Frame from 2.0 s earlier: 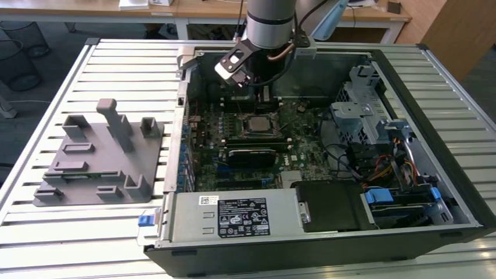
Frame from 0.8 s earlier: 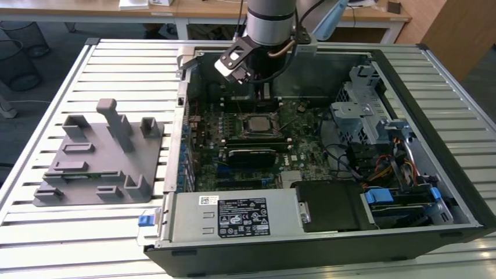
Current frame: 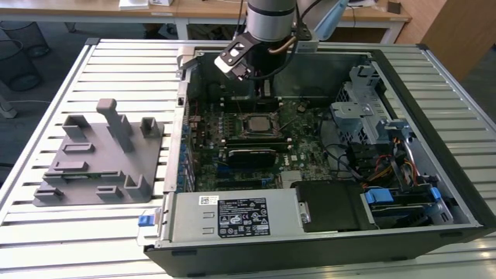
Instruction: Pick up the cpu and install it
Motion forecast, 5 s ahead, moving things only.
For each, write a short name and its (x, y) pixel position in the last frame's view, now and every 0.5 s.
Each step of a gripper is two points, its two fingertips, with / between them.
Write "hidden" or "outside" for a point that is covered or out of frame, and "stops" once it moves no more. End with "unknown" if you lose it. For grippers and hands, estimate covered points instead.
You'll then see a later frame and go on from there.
gripper: (258, 113)/(258, 113) (259, 111)/(259, 111) (259, 109)/(259, 109) (259, 108)/(259, 108) (259, 110)/(259, 110) (260, 112)/(260, 112) (260, 112)/(260, 112) (263, 112)/(263, 112) (266, 112)/(266, 111) (267, 109)/(266, 109) (267, 107)/(267, 107)

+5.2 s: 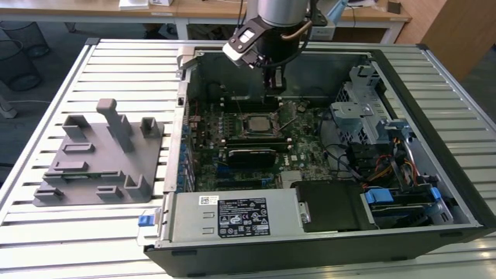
gripper: (267, 107)/(267, 107) (268, 108)/(268, 108) (274, 108)/(274, 108) (278, 108)/(278, 108) (280, 108)/(280, 108) (282, 108)/(282, 108) (282, 108)/(282, 108) (283, 108)/(283, 108) stops

